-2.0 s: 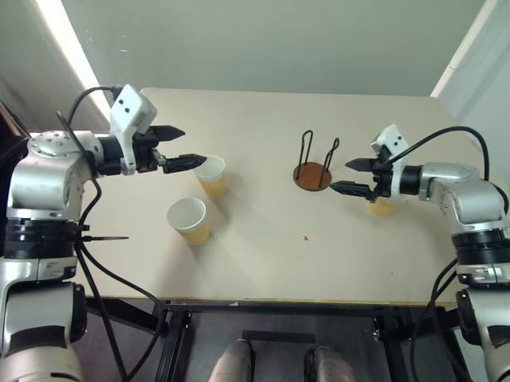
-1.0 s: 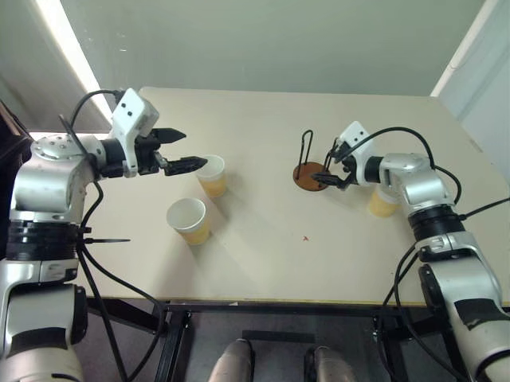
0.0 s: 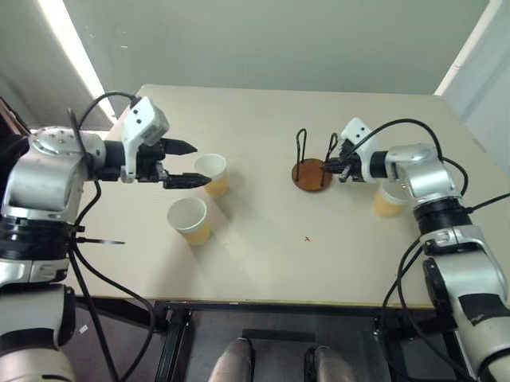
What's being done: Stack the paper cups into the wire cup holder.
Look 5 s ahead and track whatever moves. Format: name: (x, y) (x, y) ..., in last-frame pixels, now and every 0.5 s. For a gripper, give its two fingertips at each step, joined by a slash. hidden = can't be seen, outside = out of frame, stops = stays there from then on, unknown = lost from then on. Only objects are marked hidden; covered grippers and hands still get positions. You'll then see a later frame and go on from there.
wire cup holder with wooden base: (313, 166) (310, 198) (308, 216) (308, 217) (305, 217) (305, 217) (305, 217) (305, 217) (305, 217) (305, 217) (314, 218)
yellow and white paper cup: (190, 220) (190, 220) (190, 220) (190, 220) (186, 221) (186, 221) (186, 221) (186, 221) (206, 182) (262, 136) (303, 142)
left gripper: (212, 180)/(198, 150) (223, 192)/(214, 159) (228, 199)/(222, 164) (230, 201)/(224, 166) (210, 233)/(206, 193) (190, 254)/(190, 212) (188, 259)/(188, 215) (196, 235)/(194, 221) (214, 199)/(210, 188) (267, 154)/(253, 134) (306, 158)/(294, 136)
right gripper: (320, 167)/(324, 163) (320, 198)/(323, 194) (322, 218)/(324, 211) (336, 235)/(340, 216) (343, 188)/(347, 166) (331, 171)/(335, 150) (330, 172)/(334, 150) (331, 173)/(335, 151) (336, 185)/(340, 163) (359, 199)/(364, 177) (370, 197)/(379, 174)

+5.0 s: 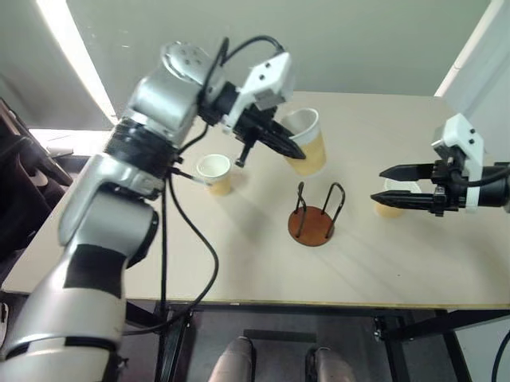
yellow and white paper cup: (303, 142) (321, 154) (331, 165) (329, 171) (327, 178) (325, 213) (320, 214) (316, 213) (311, 213) stops
yellow and white paper cup: (397, 197) (402, 199) (402, 199) (402, 199) (402, 199) (402, 199) (399, 197) (395, 195) (389, 194) (372, 183) (346, 167)
yellow and white paper cup: (215, 175) (218, 175) (218, 175) (218, 175) (218, 175) (218, 175) (215, 177) (212, 178) (207, 180) stops
left gripper: (306, 158)/(294, 136) (324, 169)/(316, 148) (330, 182)/(325, 162) (328, 188)/(324, 169) (324, 196)/(322, 177) (319, 202)/(332, 179) (315, 182)/(327, 140) (274, 166)/(271, 125) (257, 168)/(248, 128) (253, 169)/(244, 132) (252, 172)/(243, 134)
right gripper: (370, 197)/(379, 174) (375, 196)/(385, 174) (375, 195)/(386, 174) (375, 195)/(386, 174) (374, 195)/(385, 174) (374, 196)/(385, 175) (376, 203)/(386, 182) (390, 207)/(395, 185) (387, 205)/(390, 186) (372, 194)/(374, 183) (350, 181)/(353, 169)

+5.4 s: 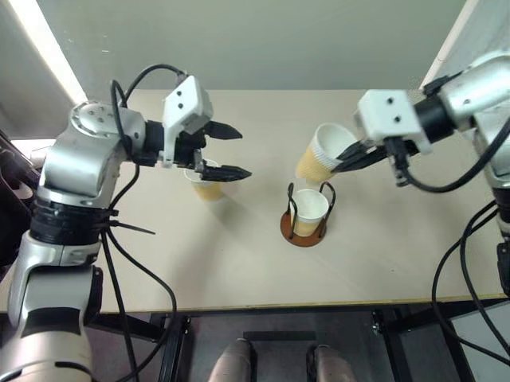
yellow and white paper cup: (326, 154) (325, 163) (317, 178) (311, 199) (308, 208) stops
yellow and white paper cup: (203, 180) (203, 180) (203, 180) (203, 180) (203, 180) (202, 180) (202, 181) (202, 181) (202, 178) (228, 151) (281, 119)
left gripper: (252, 174)/(243, 137) (254, 175)/(245, 138) (254, 175)/(245, 138) (253, 175)/(244, 138) (243, 179)/(236, 144) (220, 191)/(215, 156) (213, 197)/(209, 164) (214, 198)/(212, 169) (212, 193)/(210, 176) (237, 167)/(232, 154) (288, 141)/(278, 121)
right gripper: (331, 171)/(336, 158) (331, 180)/(335, 169) (325, 195)/(327, 185) (327, 207)/(316, 185) (323, 199)/(307, 162) (311, 164)/(309, 124) (307, 161)/(309, 120) (310, 170)/(312, 129) (314, 171)/(316, 131) (331, 188)/(332, 149) (339, 204)/(339, 164)

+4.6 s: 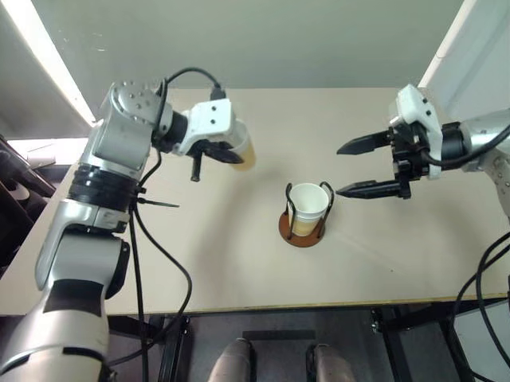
yellow and white paper cup: (234, 145) (293, 113) (314, 140) (318, 158) (314, 171) (312, 177) (315, 184) (316, 193) (317, 199) stops
left gripper: (244, 162)/(237, 148) (299, 135)/(288, 114) (318, 161)/(309, 139) (321, 178)/(313, 156) (315, 189)/(309, 169) (311, 194)/(308, 175) (314, 198)/(314, 178) (313, 203)/(324, 173) (310, 199)/(325, 162) (284, 187)/(283, 154) (257, 175)/(241, 146)
right gripper: (335, 193)/(336, 153) (339, 207)/(340, 167) (351, 210)/(354, 172) (356, 210)/(360, 173) (356, 211)/(362, 173) (357, 212)/(362, 174) (359, 211)/(365, 173) (359, 209)/(366, 171) (359, 197)/(367, 160) (352, 179)/(363, 147) (345, 161)/(360, 134)

